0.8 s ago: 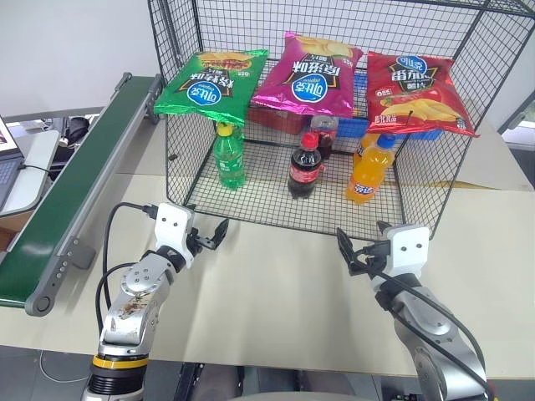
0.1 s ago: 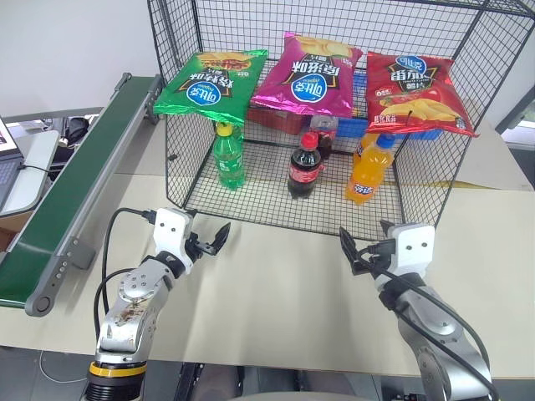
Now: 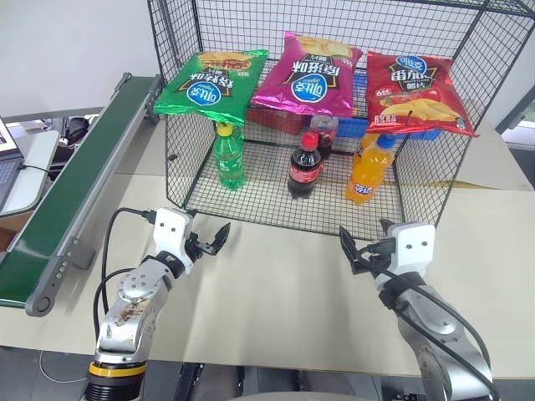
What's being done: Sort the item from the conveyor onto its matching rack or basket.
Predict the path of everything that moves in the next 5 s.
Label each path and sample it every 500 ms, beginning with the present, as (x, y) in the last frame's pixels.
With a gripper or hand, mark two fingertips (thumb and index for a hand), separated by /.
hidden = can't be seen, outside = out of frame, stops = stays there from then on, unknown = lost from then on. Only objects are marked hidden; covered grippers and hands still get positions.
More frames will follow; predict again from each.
cola bottle with red cap: (304, 168) (302, 166) (300, 163) (239, 135) (164, 106) (99, 87) (82, 109) (57, 142) (31, 181) (29, 197) (103, 206)
left gripper: (197, 210)/(231, 222) (197, 207)/(230, 220) (197, 204)/(230, 218) (190, 206)/(223, 218) (177, 204)/(211, 216) (152, 197)/(188, 205) (22, 181)/(72, 177) (11, 190)/(59, 182) (6, 187)/(45, 177) (18, 184)/(54, 178) (93, 194)/(135, 198)
right gripper: (340, 226)/(380, 219) (340, 225)/(380, 218) (339, 224)/(380, 217) (336, 225)/(376, 217) (332, 226)/(371, 216) (318, 226)/(352, 209) (252, 190)/(264, 143) (222, 185)/(232, 129) (221, 182)/(234, 126) (232, 190)/(245, 138) (260, 211)/(278, 165)
human hand: outside outside (308, 140)/(324, 149) (228, 100)/(246, 109) (127, 48)/(147, 56) outside outside outside outside outside outside

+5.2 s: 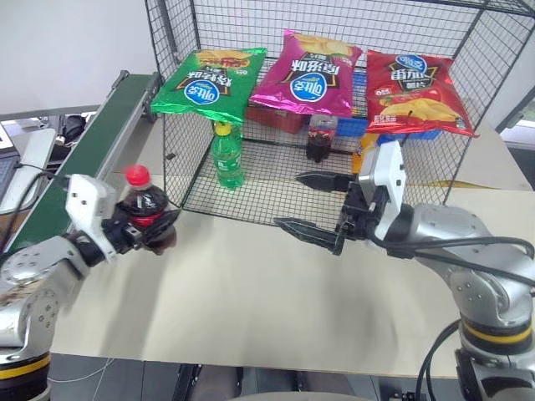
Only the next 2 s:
cola bottle with red cap: (148, 212) (248, 185) (303, 172) (298, 172) (293, 175)
left gripper: (138, 200)/(181, 210) (240, 178)/(275, 190) (294, 165)/(324, 178) (288, 164)/(322, 177) (278, 171)/(303, 194)
right gripper: (273, 221)/(295, 177) (307, 210)/(344, 183) (325, 206)/(368, 189) (324, 206)/(366, 189) (321, 208)/(361, 192)

